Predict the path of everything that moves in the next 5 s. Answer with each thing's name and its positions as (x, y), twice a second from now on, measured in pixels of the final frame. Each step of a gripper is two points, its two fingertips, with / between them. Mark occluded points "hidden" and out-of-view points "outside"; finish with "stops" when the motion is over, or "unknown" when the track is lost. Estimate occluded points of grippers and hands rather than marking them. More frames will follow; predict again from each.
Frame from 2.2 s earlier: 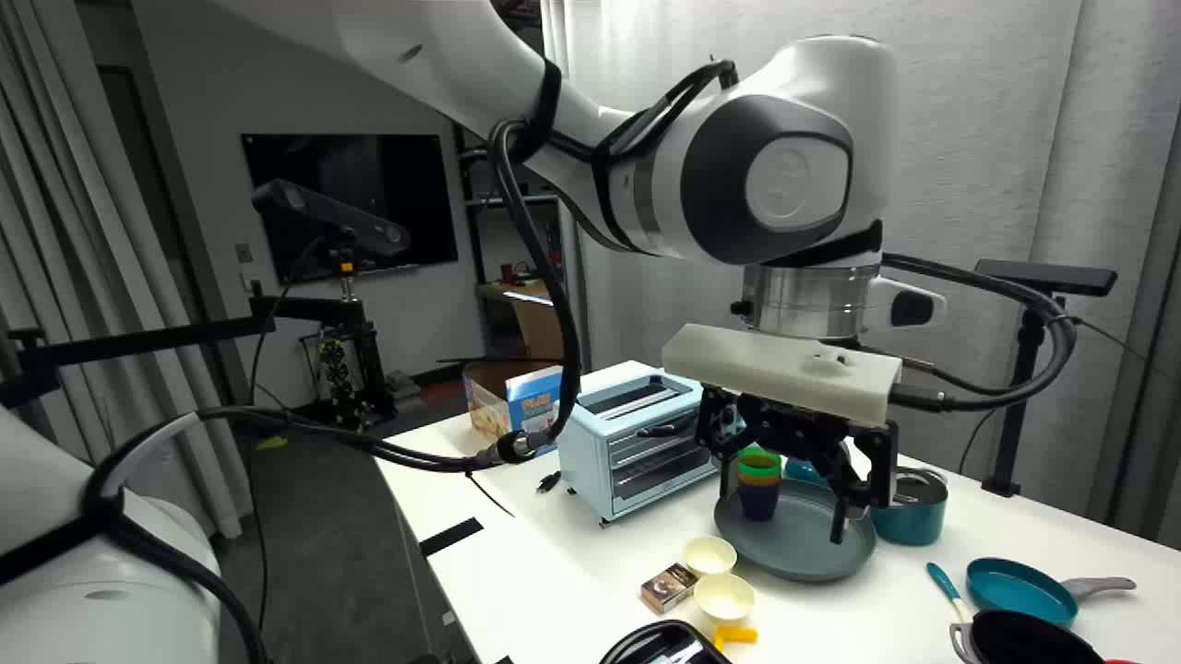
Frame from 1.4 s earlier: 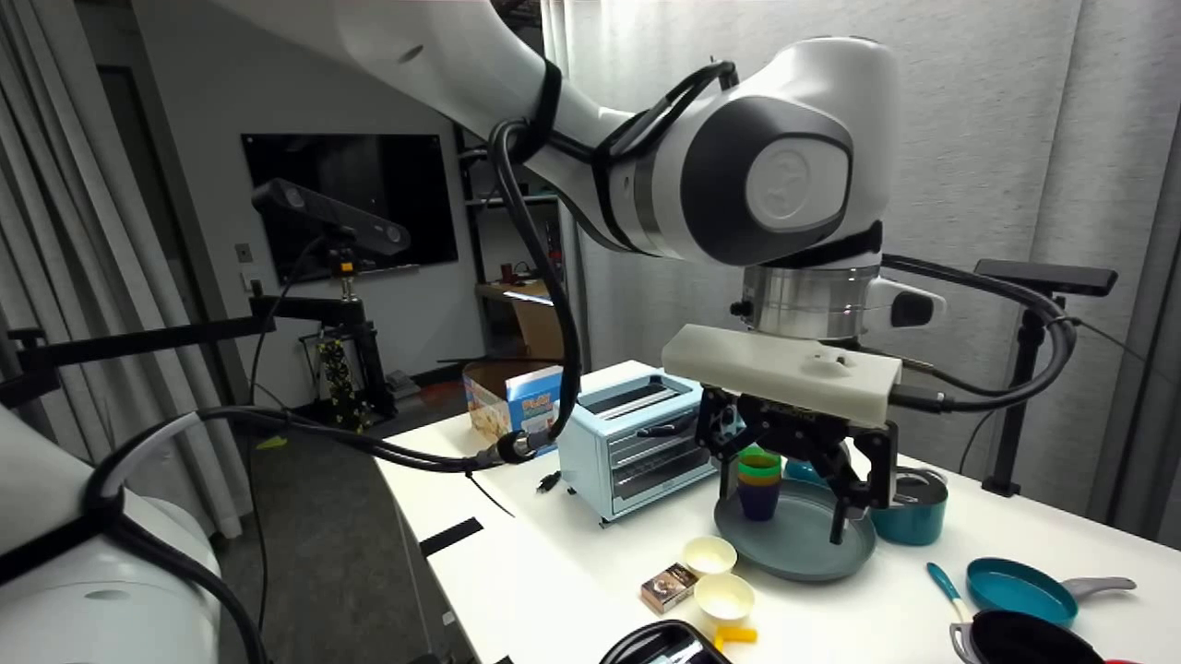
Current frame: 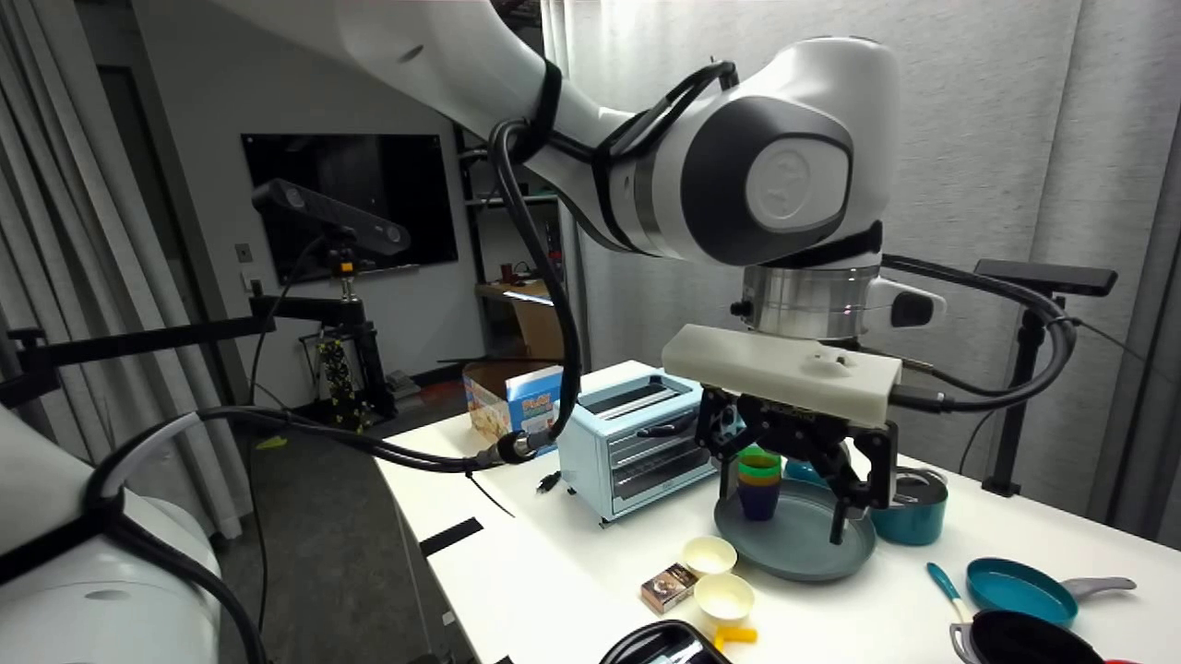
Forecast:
gripper: (838, 538)/(736, 498) (840, 543)/(737, 502) (861, 564)/(756, 525) (858, 572)/(763, 537) (833, 552)/(751, 526) (828, 553)/(747, 528) (843, 581)/(761, 552) (838, 613)/(760, 583) (815, 614)/(746, 581) (797, 621)/(733, 588) (771, 631)/(720, 602)

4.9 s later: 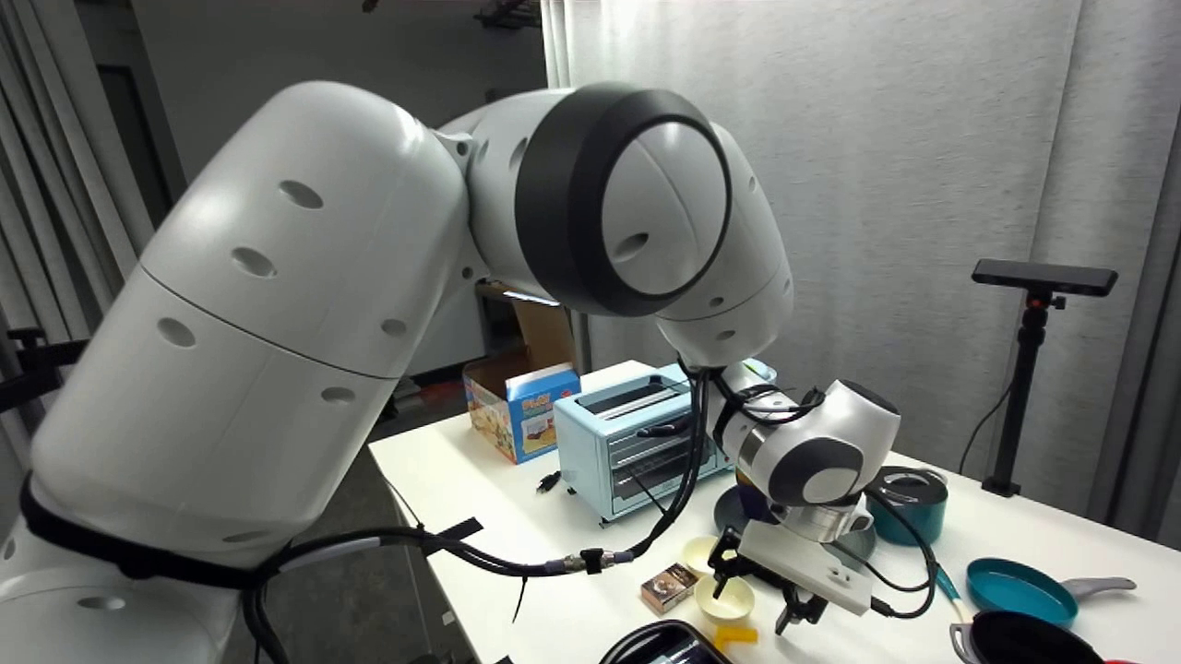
small cream bowl: (723, 599) (724, 598) (736, 590) (763, 584) (765, 619) (739, 655) hidden hidden hidden hidden hidden
gripper: (777, 629)/(720, 597) (758, 626)/(733, 611) (758, 610)/(755, 609) (806, 598)/(803, 597) (809, 642)/(806, 640) outside outside outside outside/(742, 660) (804, 621)/(735, 583) (776, 612)/(717, 572)

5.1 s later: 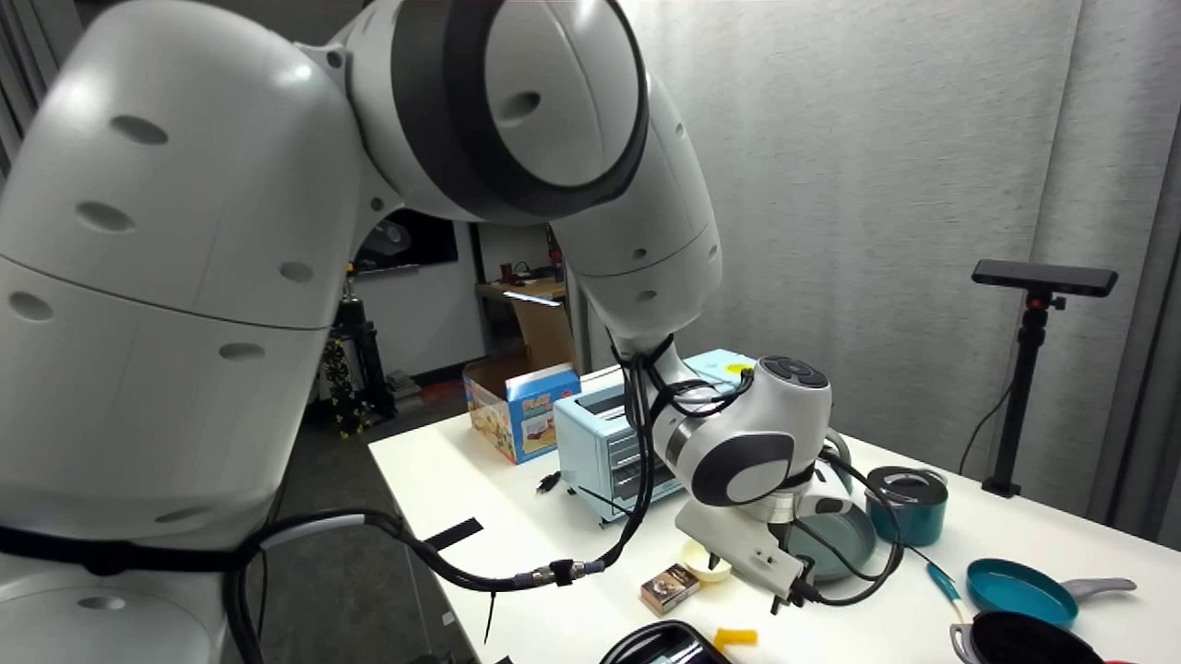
yellow toy fry: (736, 636) (736, 636) (736, 636) (736, 636) (736, 636) (737, 637) (738, 640) (736, 640) (750, 618) (766, 621) hidden
gripper: (773, 608)/(716, 568) (774, 609)/(716, 569) (787, 649)/(733, 597) (763, 645)/(718, 593) (758, 657)/(717, 604) outside/(725, 624) (753, 654)/(739, 635) (751, 648)/(743, 637) (762, 627)/(752, 616) (786, 619)/(775, 610) outside/(773, 660)

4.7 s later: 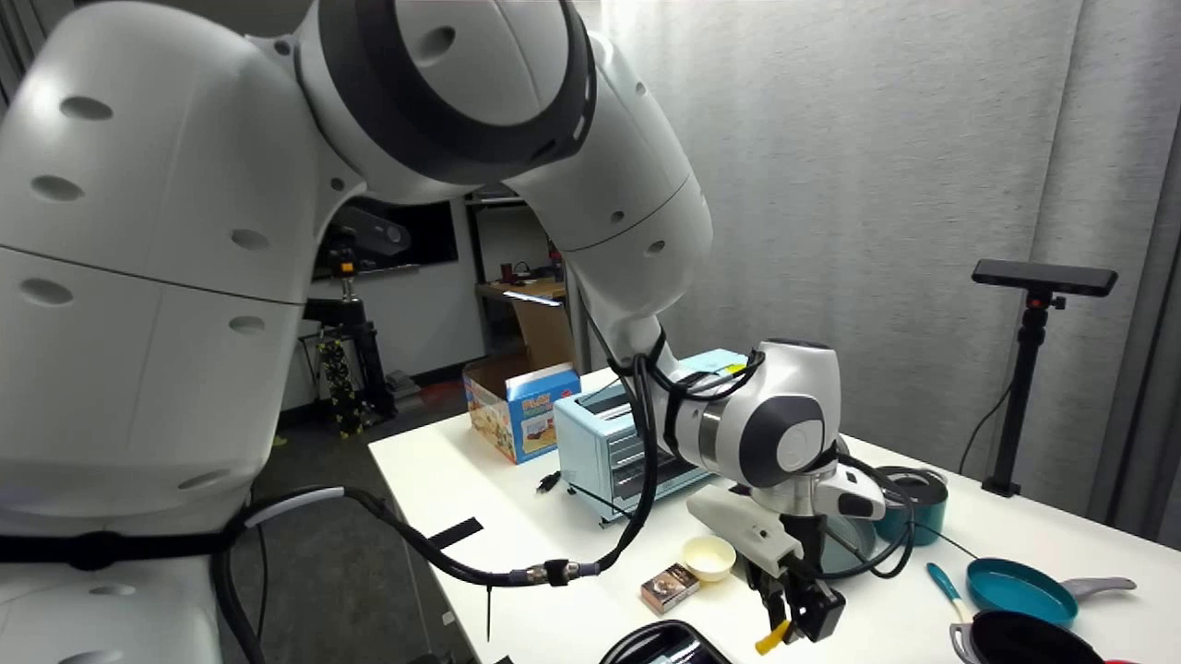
gripper: (792, 643)/(780, 632) outside outside outside outside outside outside outside outside outside outside/(722, 636)

